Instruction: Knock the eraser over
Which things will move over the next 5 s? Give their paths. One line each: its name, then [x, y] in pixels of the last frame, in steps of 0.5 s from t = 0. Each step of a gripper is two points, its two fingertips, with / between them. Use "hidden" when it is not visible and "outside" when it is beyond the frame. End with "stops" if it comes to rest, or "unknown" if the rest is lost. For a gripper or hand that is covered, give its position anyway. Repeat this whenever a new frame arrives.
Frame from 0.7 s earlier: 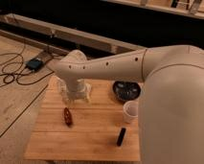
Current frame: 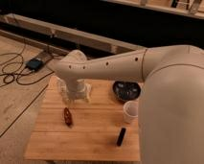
black rectangular eraser: [121, 137] [121, 137] [121, 137] [121, 137] [121, 137] [121, 137] [121, 137] [121, 137] [121, 137] [117, 135] [107, 135]
robot's right gripper: [71, 108]/[90, 106] [71, 108]/[90, 106] [71, 108]/[90, 106] [71, 108]/[90, 106] [79, 109]/[99, 107] [96, 115]/[117, 115] [104, 121]/[126, 125] [108, 128]/[129, 134] [112, 133]/[132, 140] [108, 128]/[127, 134] [100, 121]/[119, 125]

